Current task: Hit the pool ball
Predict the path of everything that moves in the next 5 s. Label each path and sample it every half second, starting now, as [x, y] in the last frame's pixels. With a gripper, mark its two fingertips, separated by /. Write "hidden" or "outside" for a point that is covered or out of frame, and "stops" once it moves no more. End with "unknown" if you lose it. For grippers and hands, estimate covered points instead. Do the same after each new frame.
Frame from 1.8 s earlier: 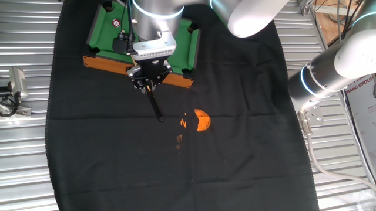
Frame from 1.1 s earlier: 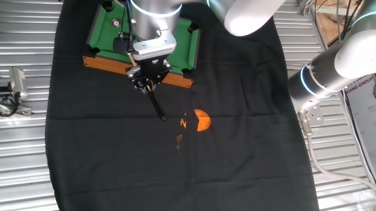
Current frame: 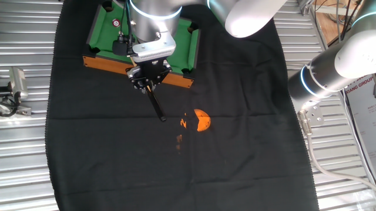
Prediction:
wooden pool cue with black handle: [142, 77] [142, 77] [141, 76] [140, 74] [140, 72] [140, 70] [139, 67] [137, 64] [136, 62] stops
gripper: [149, 89]/[145, 91] [149, 89]/[144, 90] [147, 88]/[143, 90] [147, 86]/[143, 88] [147, 85]/[143, 87] [147, 82]/[143, 84] [147, 80]/[142, 82] [146, 77]/[141, 78] [146, 73]/[141, 74] stops

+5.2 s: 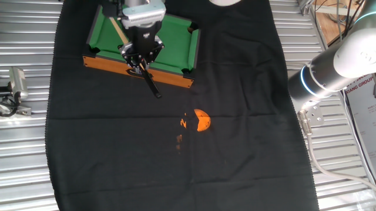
wooden pool cue with black handle: [135, 57] [135, 58] [136, 59] [135, 54] [135, 49] [136, 56] [137, 62] stops
gripper: [143, 69]/[139, 71] [144, 67]/[139, 68] [143, 71]/[139, 73] [144, 65]/[140, 66] [144, 61]/[139, 62] [143, 71]/[139, 72] [142, 75]/[138, 76] stops

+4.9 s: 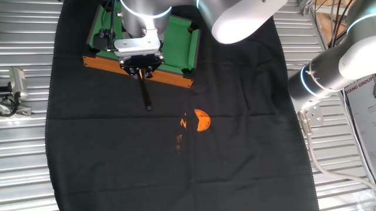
wooden pool cue with black handle: [138, 63] [138, 65] [141, 67] [146, 66] [148, 66] [150, 66] [152, 67] [158, 67] [161, 66] stops
gripper: [142, 76]/[138, 76] [143, 78]/[138, 79] [146, 80]/[141, 80] [150, 79]/[145, 80] [152, 79]/[147, 79] [153, 79]/[148, 80] [155, 80]/[150, 80] [160, 81]/[155, 81] [164, 80]/[160, 80] stops

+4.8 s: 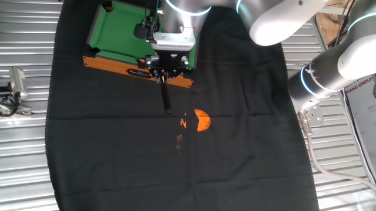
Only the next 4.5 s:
wooden pool cue with black handle: [160, 66] [161, 65] [161, 65] [160, 66] [159, 66] [157, 69] [135, 89] [98, 100] [58, 113] [58, 113]

